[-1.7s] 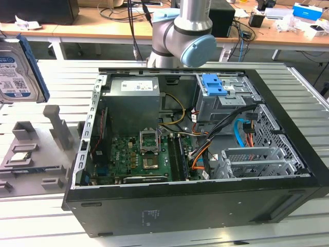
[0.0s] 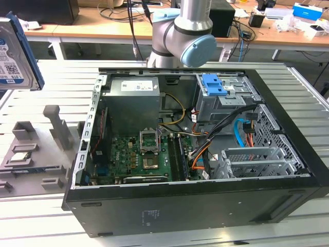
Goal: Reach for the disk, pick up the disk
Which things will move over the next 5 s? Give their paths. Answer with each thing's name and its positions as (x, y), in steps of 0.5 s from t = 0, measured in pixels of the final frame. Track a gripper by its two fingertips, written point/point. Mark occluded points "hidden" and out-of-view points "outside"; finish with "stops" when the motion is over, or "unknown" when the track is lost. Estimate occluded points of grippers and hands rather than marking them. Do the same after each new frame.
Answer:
hard disk in blue caddy: (4, 55) (2, 51) (1, 44) (0, 36) (8, 36) (16, 36) (24, 36) (33, 36) (43, 36) (54, 36) (63, 36)
gripper: outside outside outside outside outside outside (4, 20)/outside (13, 20)/(6, 26) (24, 20)/(18, 26) (36, 21)/(31, 27) (46, 21)/(42, 27)

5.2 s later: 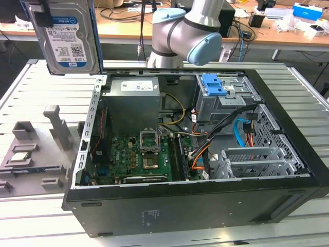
hard disk in blue caddy: (67, 36) (80, 36) (90, 36) (98, 37) (109, 37) (120, 37) (132, 37) (140, 37) (148, 37) (153, 38) (156, 38)
gripper: (50, 21)/(45, 27) (63, 21)/(60, 27) (75, 22)/(72, 27) (84, 22)/(81, 28) (96, 22)/(94, 28) (106, 22)/(105, 28) (116, 23)/(115, 28) (125, 23)/(125, 29) (135, 23)/(135, 29) (140, 23)/(140, 29) (141, 23)/(142, 29)

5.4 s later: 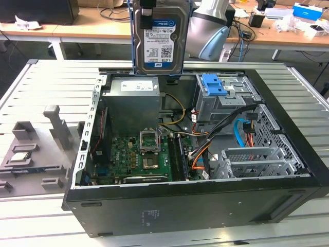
hard disk in blue caddy: (160, 38) (170, 38) (179, 38) (184, 38) (190, 39) (195, 39) (197, 41) (198, 42) (199, 44) (199, 46) (200, 47)
gripper: (147, 23)/(148, 29) (157, 24)/(158, 29) (166, 24)/(168, 30) (175, 24)/(177, 30) (182, 24)/(184, 30) (183, 25)/(185, 31) (183, 27)/(185, 32) (184, 28)/(186, 34) (185, 31)/(187, 37) (185, 32)/(187, 38) (185, 33)/(188, 40)

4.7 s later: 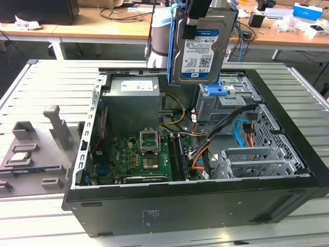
hard disk in blue caddy: (199, 46) (200, 47) (201, 49) (202, 51) (203, 52) (203, 54) (204, 56) (205, 58) (206, 60) (207, 63) (209, 66)
gripper: (185, 32)/(188, 39) (185, 34)/(188, 40) (186, 35)/(189, 42) (186, 36)/(189, 43) (187, 39)/(190, 46) (188, 41)/(191, 49) (189, 43)/(192, 51) (189, 45)/(192, 53) (190, 47)/(193, 55) (191, 50)/(194, 58) (192, 52)/(195, 61)

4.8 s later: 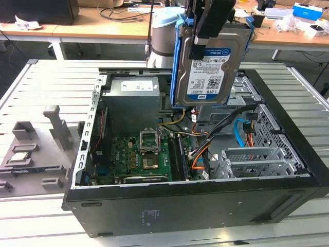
hard disk in blue caddy: (208, 65) (209, 68) (211, 71) (212, 74) (213, 77) (214, 79) (216, 82) (217, 85) (220, 90) (222, 95) (225, 100)
gripper: (191, 51)/(195, 60) (192, 54)/(196, 63) (193, 56)/(197, 65) (194, 59)/(198, 68) (195, 61)/(199, 71) (196, 64)/(200, 74) (197, 67)/(201, 77) (198, 70)/(202, 81) (199, 74)/(204, 86) (201, 79)/(206, 91) (203, 84)/(208, 97)

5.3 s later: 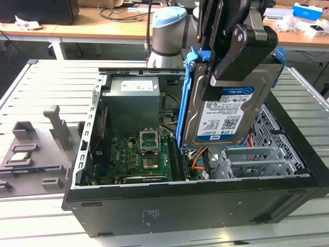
hard disk in blue caddy: (226, 103) (228, 106) (231, 109) (236, 109) (243, 109) (248, 109) (253, 110) (258, 110) (263, 110) (265, 111) (268, 112)
gripper: (203, 86)/(209, 100) (205, 92)/(210, 106) (205, 92)/(211, 106) (212, 93)/(218, 108) (221, 93)/(228, 108) (227, 94)/(234, 108) (232, 94)/(239, 108) (238, 94)/(245, 108) (241, 94)/(249, 109) (245, 96)/(253, 110) (247, 97)/(255, 111)

